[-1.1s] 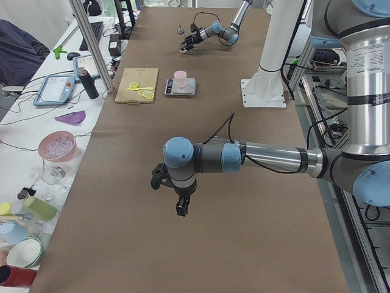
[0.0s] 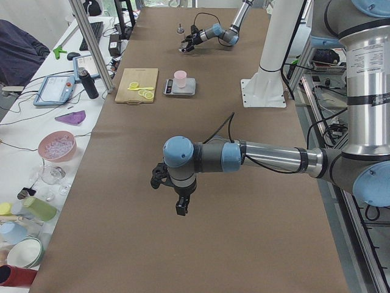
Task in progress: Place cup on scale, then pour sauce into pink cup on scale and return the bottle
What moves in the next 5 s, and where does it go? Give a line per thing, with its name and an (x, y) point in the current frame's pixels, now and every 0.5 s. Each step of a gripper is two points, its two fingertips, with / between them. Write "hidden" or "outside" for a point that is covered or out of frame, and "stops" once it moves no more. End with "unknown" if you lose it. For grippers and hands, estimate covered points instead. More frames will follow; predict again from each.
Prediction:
robot's right gripper: (178, 46)/(177, 38) (180, 45)/(179, 37) (186, 43)/(185, 36) (190, 38)/(188, 31) (189, 32)/(187, 25) (184, 21)/(182, 13) (179, 4)/outside outside outside outside outside

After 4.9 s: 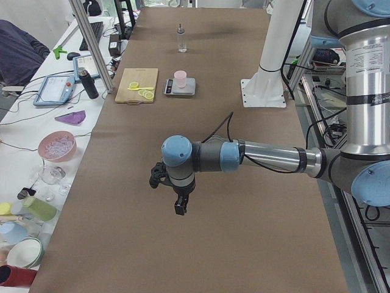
robot's right gripper: outside outside stops

